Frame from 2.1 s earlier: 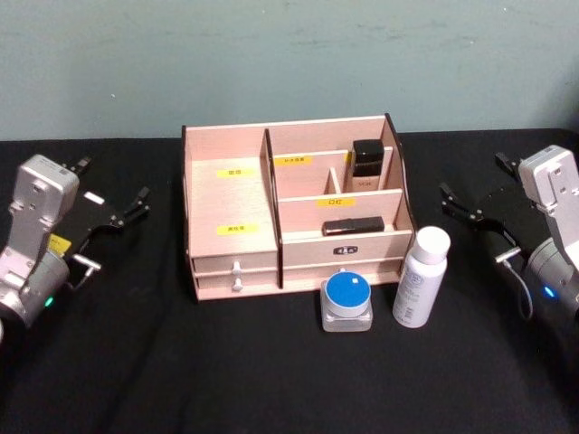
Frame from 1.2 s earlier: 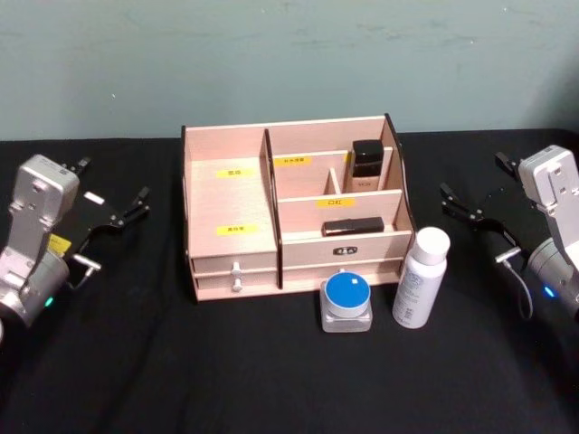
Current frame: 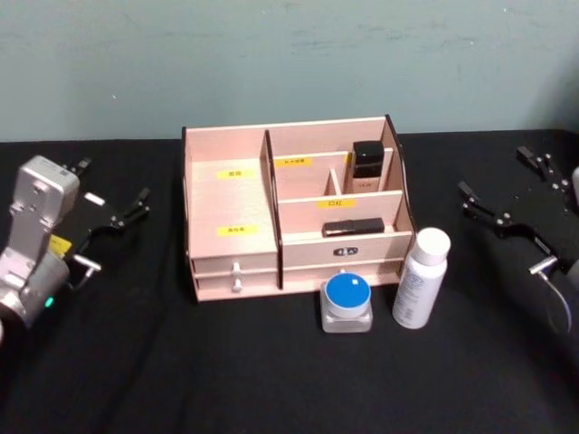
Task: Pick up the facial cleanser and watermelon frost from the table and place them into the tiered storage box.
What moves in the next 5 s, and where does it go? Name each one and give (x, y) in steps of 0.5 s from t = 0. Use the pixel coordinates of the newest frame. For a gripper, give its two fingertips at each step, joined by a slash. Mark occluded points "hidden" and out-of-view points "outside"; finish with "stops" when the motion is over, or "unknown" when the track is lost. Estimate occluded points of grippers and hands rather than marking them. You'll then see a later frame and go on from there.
robot's right gripper: (464, 187)/(520, 153) (483, 210)/(543, 170) (471, 266)/(527, 220) (454, 291)/(501, 247) (429, 285)/(474, 245) (416, 276)/(460, 240) (406, 275)/(450, 240) (403, 273)/(446, 238) (408, 267)/(440, 242) (411, 265)/(437, 244) (409, 264)/(435, 242)

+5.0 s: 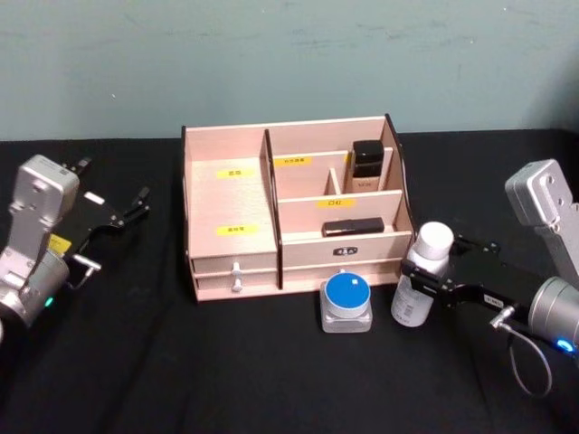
white bottle: (422, 274) (415, 248) (384, 190) (360, 174) (337, 158) (313, 142) (312, 162) (310, 170) stops
robot's right gripper: (409, 264)/(435, 242) (402, 239)/(429, 214) (368, 180)/(397, 154) (329, 134)/(358, 110) (306, 124)/(334, 101) (297, 134)/(324, 112) (298, 153)/(324, 132) (300, 165)/(325, 143) (294, 167)/(334, 134) (311, 166)/(356, 127) (355, 262)/(403, 220)

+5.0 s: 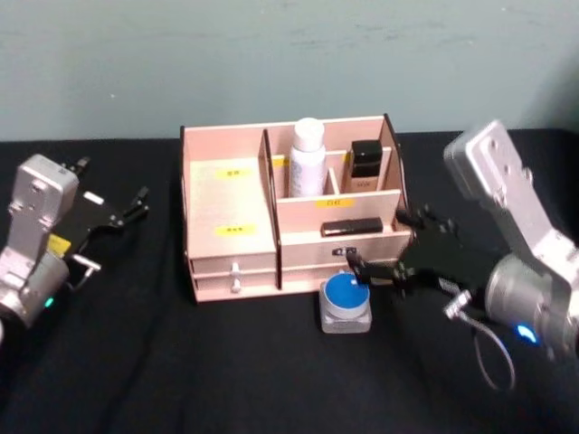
clear jar with blue lid: (346, 303) (346, 303) (346, 303) (346, 303) (346, 303) (346, 303) (346, 303) (346, 303) (329, 292) (312, 282) (295, 269)
robot's right gripper: (355, 262)/(403, 220) (361, 327)/(409, 288) (348, 335)/(395, 298) (336, 327)/(384, 293) (327, 317)/(375, 283) (326, 313)/(374, 280) (325, 308)/(373, 275) (332, 303)/(367, 279) (332, 303)/(366, 279) (322, 298)/(357, 270) (279, 268)/(314, 236)

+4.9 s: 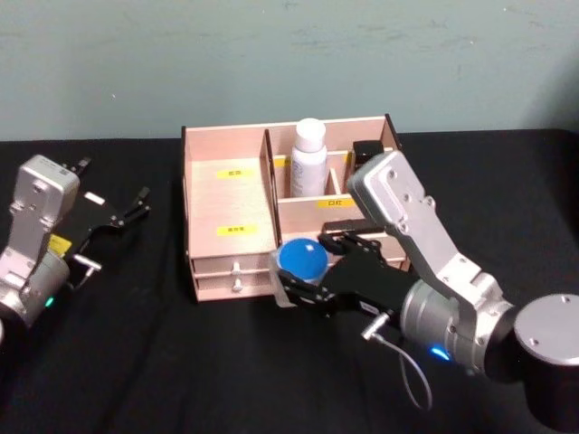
clear jar with blue lid: (299, 273) (279, 251) (259, 229) (248, 215) (243, 207) (240, 205) (240, 210) stops
robot's right gripper: (288, 276)/(323, 243) (257, 247)/(292, 215) (240, 228)/(276, 198) (233, 214)/(268, 186) (229, 204)/(264, 177) (226, 202)/(261, 177) (224, 207)/(259, 182) (220, 212)/(264, 180) (220, 200)/(270, 166) (226, 181)/(278, 148) (243, 156)/(297, 123)

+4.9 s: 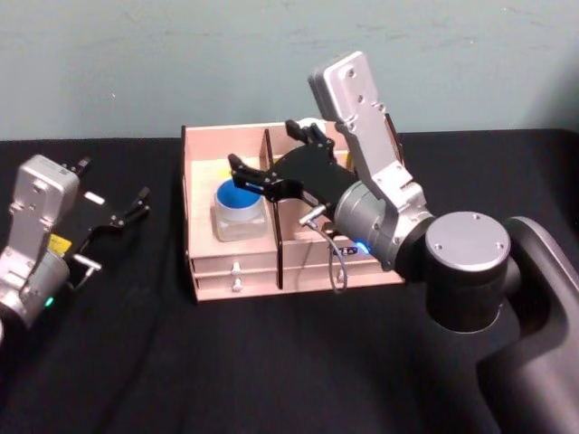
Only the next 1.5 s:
robot's right gripper: (237, 162)/(291, 128) (294, 138)/(351, 106) (382, 117)/(444, 93) (436, 140)/(498, 123)

